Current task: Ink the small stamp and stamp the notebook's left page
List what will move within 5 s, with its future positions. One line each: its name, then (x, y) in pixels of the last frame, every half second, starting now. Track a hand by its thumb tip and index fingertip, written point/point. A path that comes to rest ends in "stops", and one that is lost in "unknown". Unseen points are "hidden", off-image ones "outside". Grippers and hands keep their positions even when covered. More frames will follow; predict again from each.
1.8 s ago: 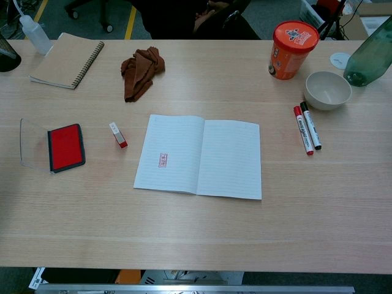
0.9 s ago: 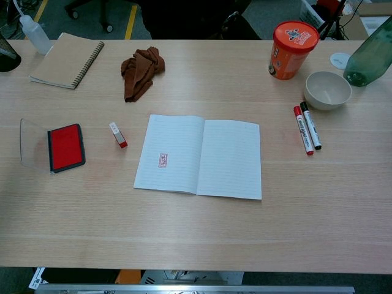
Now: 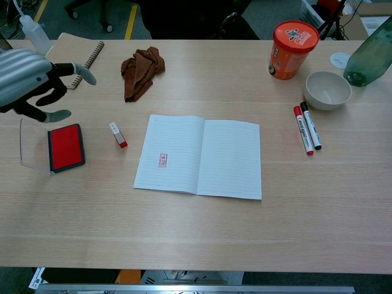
silver robot hand: (70, 113)/(95, 83) (100, 116)/(130, 96) (102, 126)/(132, 110) (102, 132)/(128, 121) (104, 134)/(127, 125) (106, 136)/(126, 129) (109, 138)/(124, 132) (110, 138)/(122, 133) (111, 138)/(120, 135) stops

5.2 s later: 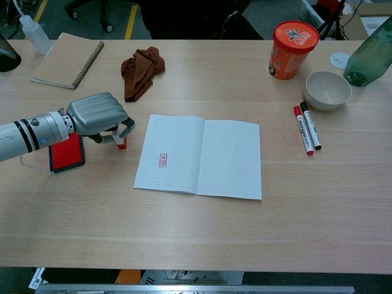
small white and red stamp: (119, 136) (119, 134) (86, 121) (64, 128) (63, 135) (65, 135) (67, 134) (72, 127) (108, 130) (146, 137) (156, 133)
silver robot hand: (115, 138)/(121, 137) (113, 133)/(119, 132) (78, 121)/(85, 119) (58, 129)/(65, 126) (57, 135)/(64, 134) (61, 136)/(67, 135) (62, 135)/(69, 134) (66, 127)/(73, 124) (100, 129)/(107, 127) (138, 135)/(145, 134) (149, 132)/(157, 131)

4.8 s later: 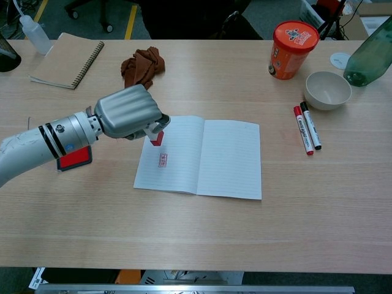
small white and red stamp: (154, 133) (159, 133) (161, 138) (161, 139) (157, 133) (147, 126) (122, 127) (111, 130) stops
silver robot hand: (147, 132)/(154, 131) (153, 133)/(160, 132) (156, 140)/(163, 139) (156, 141)/(164, 140) (151, 133)/(159, 132) (141, 125)/(149, 124) (116, 127)/(123, 125) (105, 130)/(116, 129) (104, 130)/(119, 126) (93, 118)/(111, 107) (48, 101)/(65, 81)

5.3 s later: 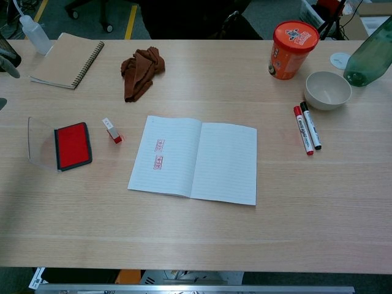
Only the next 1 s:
robot's left hand: (6, 94) outside outside

